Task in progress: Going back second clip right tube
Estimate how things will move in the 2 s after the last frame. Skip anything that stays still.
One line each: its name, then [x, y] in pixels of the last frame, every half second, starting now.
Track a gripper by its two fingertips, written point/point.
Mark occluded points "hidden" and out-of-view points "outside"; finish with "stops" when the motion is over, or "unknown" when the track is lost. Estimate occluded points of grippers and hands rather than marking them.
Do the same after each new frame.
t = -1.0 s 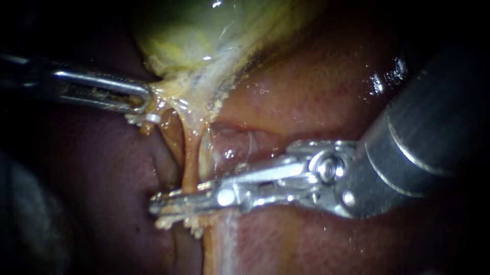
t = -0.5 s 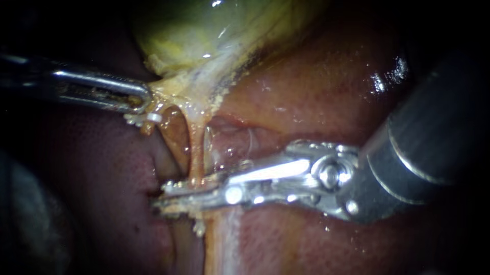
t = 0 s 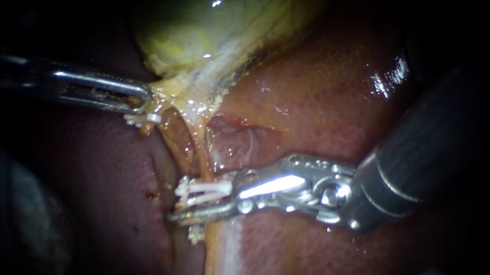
right gripper: [181, 180]/[170, 218] [201, 166]/[181, 209] [247, 154]/[240, 205] [279, 144]/[277, 196] [291, 137]/[290, 189]

